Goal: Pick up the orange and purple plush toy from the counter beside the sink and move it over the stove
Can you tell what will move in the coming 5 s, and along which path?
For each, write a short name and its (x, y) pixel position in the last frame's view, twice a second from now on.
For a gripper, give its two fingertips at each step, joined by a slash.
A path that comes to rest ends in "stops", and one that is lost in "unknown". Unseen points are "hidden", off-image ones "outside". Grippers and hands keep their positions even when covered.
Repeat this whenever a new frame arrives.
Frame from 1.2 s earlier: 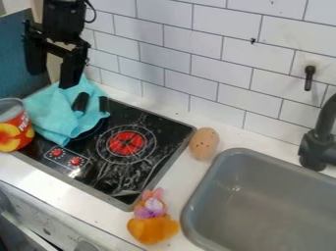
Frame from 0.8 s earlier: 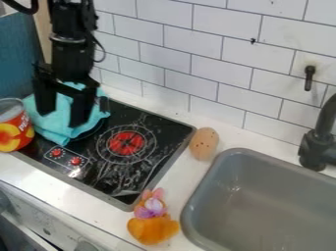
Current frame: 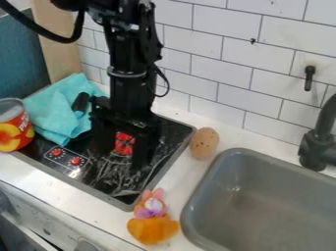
orange and purple plush toy: (152, 219) (152, 219) (154, 219) (158, 221) (157, 195) (152, 154) (136, 116) (130, 114) (124, 112) (118, 111) (113, 112)
black robot gripper: (104, 154)/(139, 167) (119, 171)/(156, 184) (132, 194)/(169, 211) (139, 211)/(172, 228) (142, 186)/(171, 201) (140, 145)/(166, 159) (126, 108)/(149, 118) (118, 108)/(142, 117) (111, 108)/(135, 116) (104, 108)/(129, 115) (99, 105)/(126, 113)

